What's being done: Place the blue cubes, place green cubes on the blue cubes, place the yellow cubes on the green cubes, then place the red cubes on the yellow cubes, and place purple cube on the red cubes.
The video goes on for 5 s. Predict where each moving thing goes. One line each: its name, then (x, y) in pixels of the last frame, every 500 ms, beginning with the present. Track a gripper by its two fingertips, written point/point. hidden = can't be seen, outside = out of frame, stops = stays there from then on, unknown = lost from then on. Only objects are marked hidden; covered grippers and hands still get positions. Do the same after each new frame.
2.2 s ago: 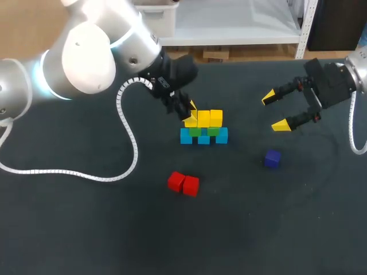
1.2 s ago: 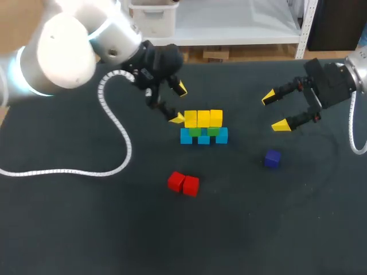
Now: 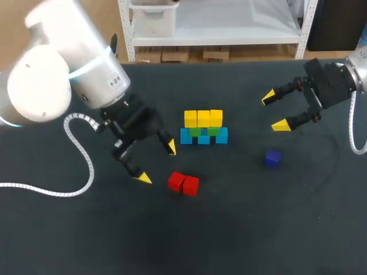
red cube: (176, 182) (176, 182) (176, 182) (175, 174) (171, 153) (167, 133) (169, 119) (181, 114) (193, 110) (198, 108) (199, 108)
robot's left gripper: (173, 154)/(150, 180) (182, 163)/(162, 190) (181, 165)/(164, 189) (184, 167)/(171, 187) (180, 171)/(175, 180) (167, 135)/(165, 144) (169, 103)/(168, 113) (189, 100)/(188, 109) (196, 101)/(195, 110) stops

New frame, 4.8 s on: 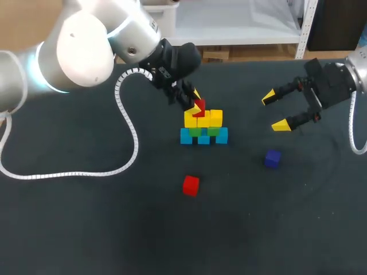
robot's left gripper: (198, 102)/(198, 110) (197, 103)/(197, 111) (197, 104)/(197, 112) (197, 103)/(197, 113) (197, 94)/(197, 113) (181, 80)/(178, 107) (145, 85)/(139, 114) (134, 87)/(126, 117) stops
robot's right gripper: (273, 127)/(264, 103) (273, 127)/(264, 103) (273, 127)/(264, 103) (273, 127)/(264, 103) (273, 127)/(264, 103) (273, 127)/(264, 103) (273, 127)/(264, 103) (273, 127)/(264, 103) (270, 135)/(256, 109) (251, 161)/(233, 132) (240, 163)/(210, 137)

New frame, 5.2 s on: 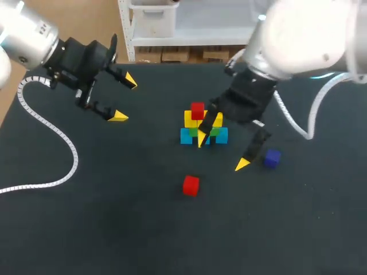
red cube: (191, 186) (191, 186) (191, 186) (191, 186) (191, 186) (191, 186) (191, 186) (202, 166) (220, 142) (232, 121) (228, 106)
robot's right gripper: (235, 167)/(202, 145) (222, 173)/(187, 157) (218, 182)/(183, 168) (214, 185)/(181, 171) (211, 187)/(177, 174) (208, 190)/(175, 178) (199, 186)/(182, 180) (202, 171)/(192, 165) (226, 144)/(220, 136) (236, 123)/(235, 114) (235, 109)/(234, 100)

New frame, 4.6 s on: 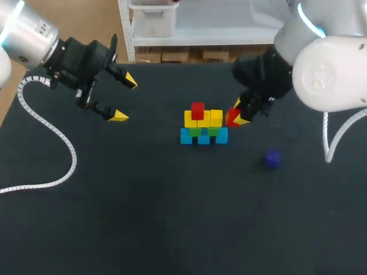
red cube: (233, 117) (227, 104) (218, 99) (213, 100) (212, 103) (212, 107) (212, 109) stops
robot's right gripper: (238, 121)/(237, 112) (233, 106)/(232, 97) (219, 101)/(218, 93) (216, 100)/(215, 93) (215, 107)/(215, 99) (215, 110)/(215, 102) (215, 112)/(215, 103) stops

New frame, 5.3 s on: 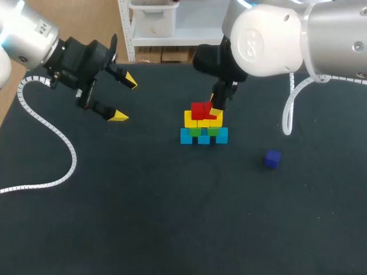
robot's right gripper: (214, 114)/(214, 105) (214, 114)/(214, 104) (213, 113)/(213, 104) (211, 113)/(211, 103) (210, 113)/(210, 105) (210, 115)/(209, 100) (229, 114)/(227, 91) (252, 151)/(248, 127) (261, 167)/(266, 142) (271, 171)/(277, 144) (276, 174)/(283, 148)

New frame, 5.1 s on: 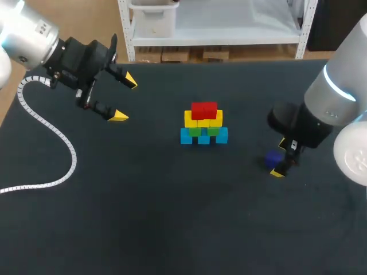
purple cube: (274, 159) (271, 158) (265, 139) (249, 97) (223, 88) (214, 93) (206, 98) (204, 100) stops
robot's right gripper: (276, 174)/(283, 148) (276, 165)/(279, 154) (270, 144)/(271, 135) (254, 98)/(254, 88) (225, 90)/(224, 81) (210, 93)/(209, 84) (209, 101)/(208, 93) (209, 105)/(208, 97) stops

